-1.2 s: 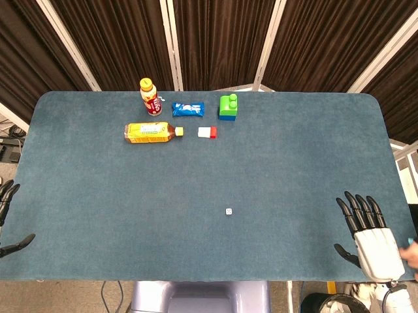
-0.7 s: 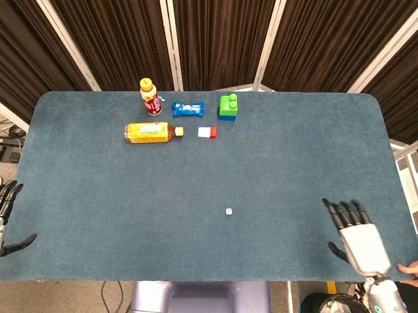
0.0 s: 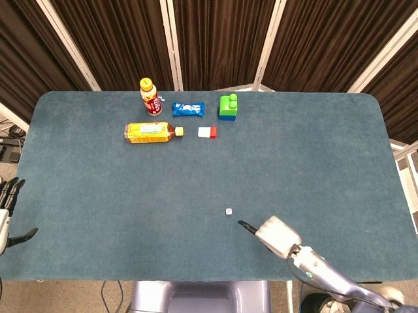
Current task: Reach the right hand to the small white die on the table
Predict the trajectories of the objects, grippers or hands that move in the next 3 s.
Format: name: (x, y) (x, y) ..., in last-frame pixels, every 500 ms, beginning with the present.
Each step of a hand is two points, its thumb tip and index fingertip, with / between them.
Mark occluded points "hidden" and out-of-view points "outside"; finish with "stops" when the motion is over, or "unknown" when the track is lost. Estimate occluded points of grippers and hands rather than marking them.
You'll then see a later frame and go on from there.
left robot hand: (37, 229)/(24, 181) (39, 229)/(28, 181) stops
right robot hand: (263, 243)/(239, 222) (252, 234)/(229, 215) (252, 230)/(229, 211) (251, 231)/(229, 213) (250, 238)/(227, 220) (257, 237)/(233, 217) (268, 224)/(246, 200)

